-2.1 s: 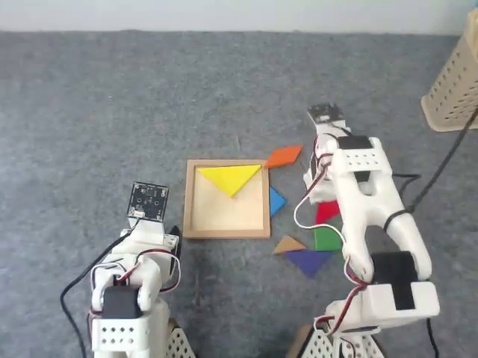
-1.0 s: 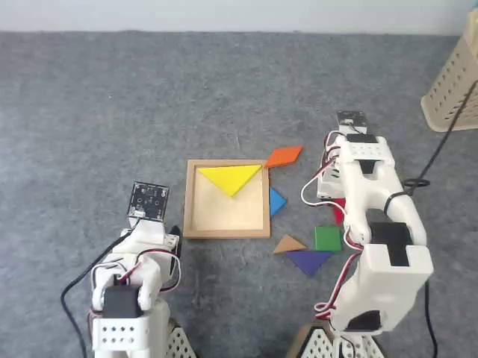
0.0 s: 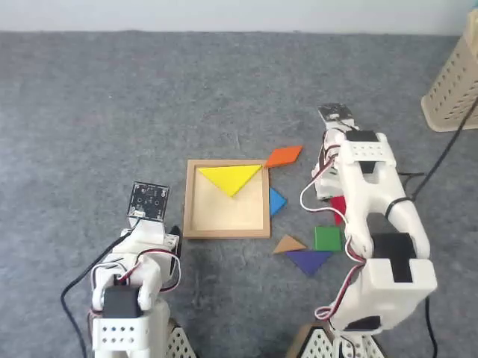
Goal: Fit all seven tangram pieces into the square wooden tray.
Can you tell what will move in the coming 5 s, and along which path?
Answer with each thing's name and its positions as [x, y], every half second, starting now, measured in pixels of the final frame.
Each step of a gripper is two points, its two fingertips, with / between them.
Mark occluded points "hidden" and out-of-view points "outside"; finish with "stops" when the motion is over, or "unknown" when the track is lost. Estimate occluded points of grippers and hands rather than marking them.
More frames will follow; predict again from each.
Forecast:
red triangle: [346, 206] [345, 205] [345, 204] [345, 204] [344, 208] [351, 200] [354, 199] [355, 199] [355, 199] [352, 197] [343, 195]
right gripper: [329, 197]/[350, 192] [327, 197]/[351, 191] [327, 198]/[353, 189] [328, 197]/[354, 190] [332, 196]/[353, 191] [319, 181]/[338, 176] [329, 181]/[349, 177] [342, 187]/[363, 183] [346, 190]/[369, 187] [341, 191]/[358, 188] [338, 190]/[348, 188]

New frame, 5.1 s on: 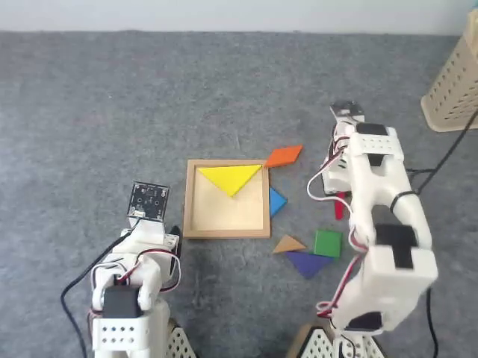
red triangle: [341, 194] [266, 192] [214, 206] [214, 201] [227, 198] [234, 198] [229, 194] stops
right gripper: [337, 189]/[346, 188] [261, 187]/[270, 185] [209, 200]/[218, 198] [208, 197]/[217, 195] [220, 194]/[229, 192] [223, 195]/[236, 192] [217, 185]/[233, 184] [226, 167]/[242, 165] [249, 166]/[262, 163] [257, 197]/[265, 194] [253, 207]/[260, 203]

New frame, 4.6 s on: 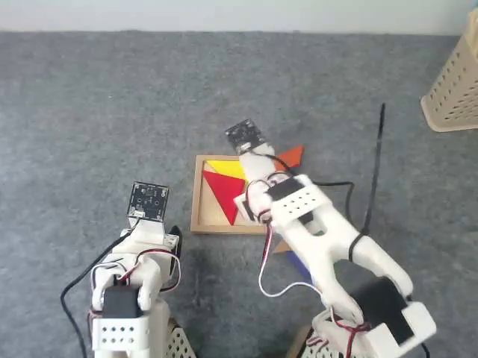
red triangle: [226, 192] [226, 192] [223, 191] [217, 192] [213, 193] stops
right gripper: [258, 204]/[266, 200] [252, 208]/[258, 204] [240, 213]/[247, 209] [232, 212]/[239, 208] [229, 210]/[236, 205] [239, 203]/[246, 199] [237, 201]/[244, 197] [236, 197]/[244, 195] [238, 189]/[251, 192] [240, 182]/[259, 188] [242, 177]/[263, 186]

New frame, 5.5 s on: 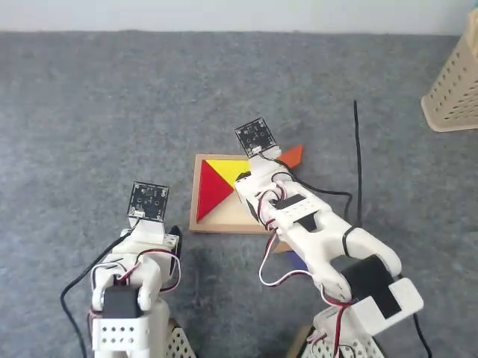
orange parallelogram: [288, 160] [287, 160] [287, 162] [287, 162] [287, 162] [287, 162] [287, 162] [288, 159] [297, 161] [280, 180] hidden
right gripper: [242, 177]/[263, 186] [253, 187]/[262, 185] [266, 182]/[274, 180] [294, 187]/[302, 185] [309, 203]/[319, 200] [293, 175]/[307, 173] [281, 160]/[301, 162] [280, 158]/[298, 160] [289, 160]/[306, 162] [273, 180]/[288, 177] [266, 183]/[281, 179]

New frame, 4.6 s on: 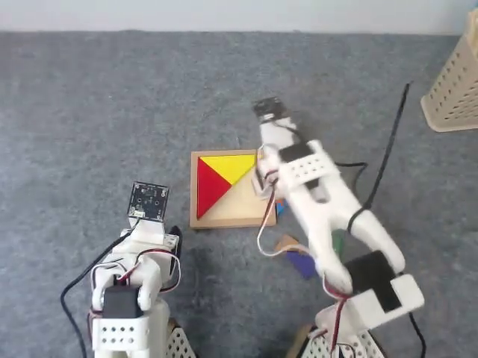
orange parallelogram: [276, 185] hidden hidden hidden hidden [263, 181] [260, 184] [257, 188] [252, 195] [246, 201] [241, 206]
right gripper: [268, 185]/[283, 181] [266, 182]/[281, 179] [263, 180]/[278, 177] [261, 177]/[276, 175] [261, 181]/[276, 178] [262, 184]/[277, 182] [262, 184]/[277, 182] [261, 184]/[276, 181] [262, 186]/[274, 184] [248, 196]/[256, 192] [244, 201]/[251, 197]

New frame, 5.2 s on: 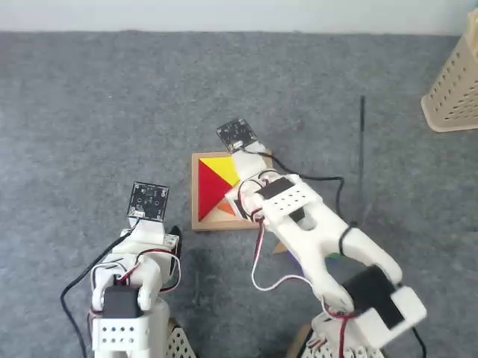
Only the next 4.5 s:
orange parallelogram: [239, 209] [230, 214] [223, 219] stops
right gripper: [247, 201]/[255, 198] [237, 208]/[244, 203] [231, 215]/[238, 210] [238, 223]/[246, 218] [229, 225]/[236, 221] [236, 223]/[243, 219] [288, 204]/[296, 200] [317, 216]/[328, 213] [314, 232]/[331, 228] [312, 242]/[332, 236]

